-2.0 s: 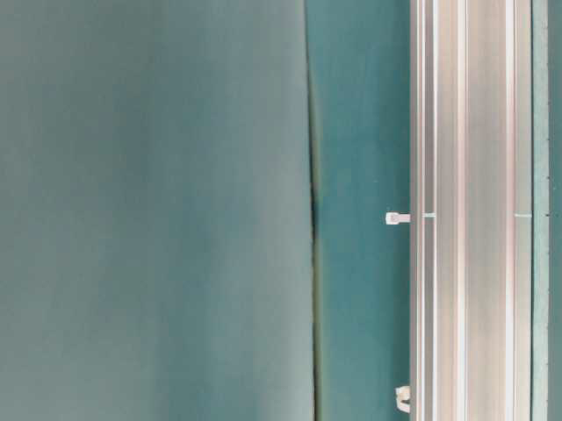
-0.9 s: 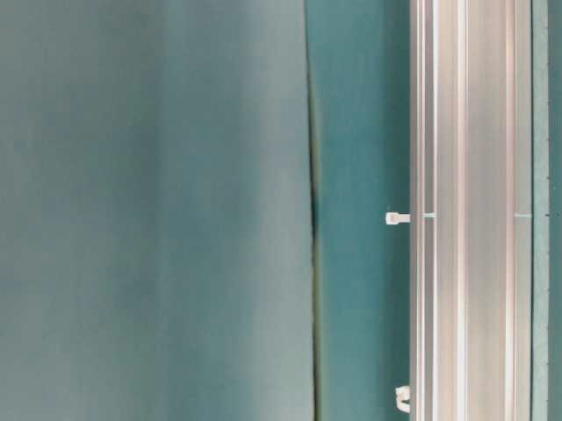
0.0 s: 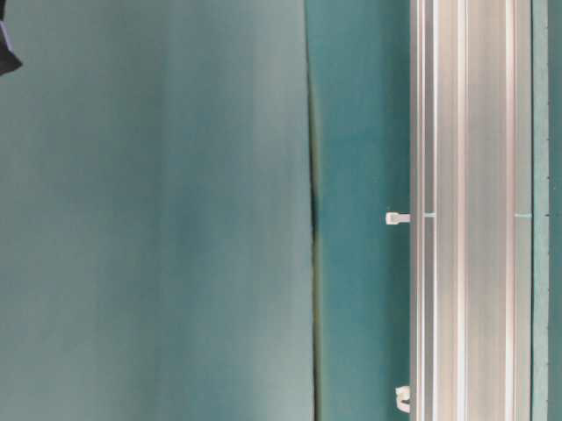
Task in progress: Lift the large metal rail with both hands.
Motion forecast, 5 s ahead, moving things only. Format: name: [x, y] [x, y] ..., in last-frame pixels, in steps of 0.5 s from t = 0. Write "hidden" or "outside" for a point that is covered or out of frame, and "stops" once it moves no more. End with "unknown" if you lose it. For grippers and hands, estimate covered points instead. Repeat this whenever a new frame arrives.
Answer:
large aluminium rail: [471, 213] [471, 213] [471, 213] [471, 213] [471, 213] [451, 213] [331, 210] [164, 207] hidden hidden hidden

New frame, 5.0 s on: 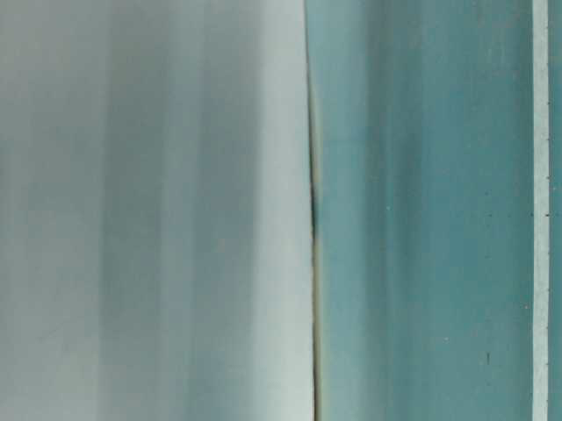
large aluminium rail: hidden [9, 193] [113, 197] [248, 203] [359, 208] [434, 211] [453, 211] [466, 213] [471, 215] stops

